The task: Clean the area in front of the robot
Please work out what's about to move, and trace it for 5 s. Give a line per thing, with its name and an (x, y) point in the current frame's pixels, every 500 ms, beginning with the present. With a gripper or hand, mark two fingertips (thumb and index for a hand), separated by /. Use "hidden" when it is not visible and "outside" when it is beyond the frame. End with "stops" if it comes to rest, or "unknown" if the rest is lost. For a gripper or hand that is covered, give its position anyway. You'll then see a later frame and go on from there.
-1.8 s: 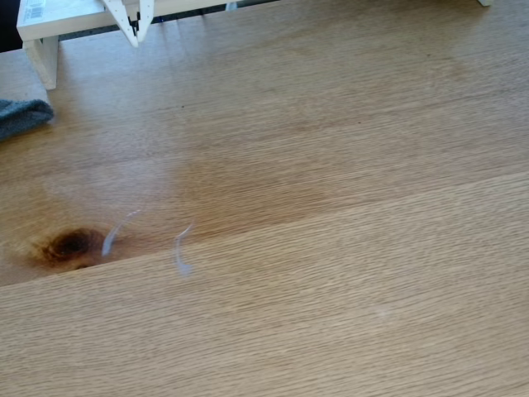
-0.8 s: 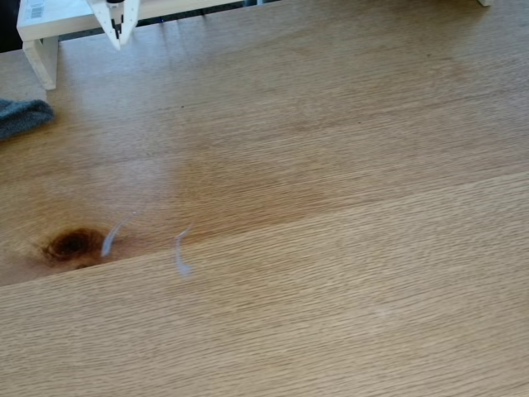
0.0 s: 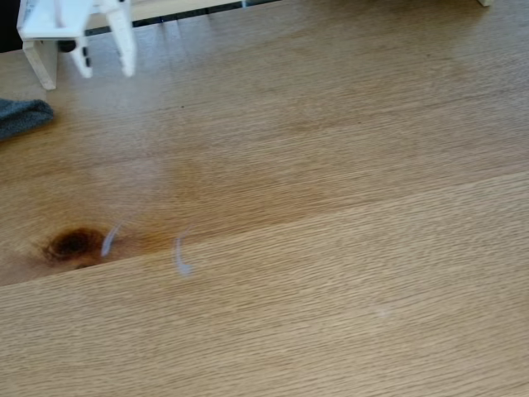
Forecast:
dark gray cloth: (18, 117) (18, 117) (52, 114) (109, 108) (166, 103) (229, 141) (180, 208) (86, 233) (210, 192) (256, 216) (181, 251)
white plastic controller handle: hidden hidden hidden hidden hidden hidden hidden (449, 25) hidden hidden (469, 88)
white robot gripper: (88, 78)/(129, 76) outside outside outside (155, 84)/(171, 69) (204, 129)/(219, 110) (148, 198)/(167, 183) (48, 216)/(71, 209) (180, 170)/(198, 153) (230, 198)/(243, 178) (142, 243)/(165, 225)
human hand: outside outside outside outside outside outside outside (400, 33)/(410, 62) outside outside (440, 66)/(457, 107)

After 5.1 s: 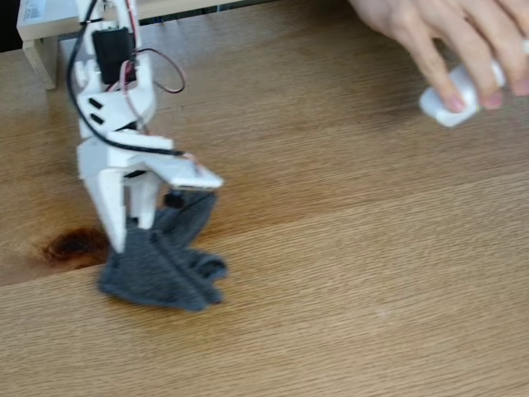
dark gray cloth: (162, 257) (197, 241) (232, 224) (243, 217) (157, 248) (66, 245) (10, 143) (11, 111) (15, 112) (18, 113) (21, 114)
white plastic controller handle: (469, 88) hidden hidden hidden hidden (411, 19) hidden hidden hidden hidden hidden
white robot gripper: (119, 252)/(145, 234) (161, 232)/(183, 213) (203, 212)/(221, 191) (217, 202)/(234, 181) (121, 233)/(141, 220) (36, 246)/(61, 241) outside outside outside outside (122, 44)/(127, 40)
human hand: (440, 66)/(457, 107) outside outside outside outside (393, 0)/(397, 22) outside outside outside outside outside

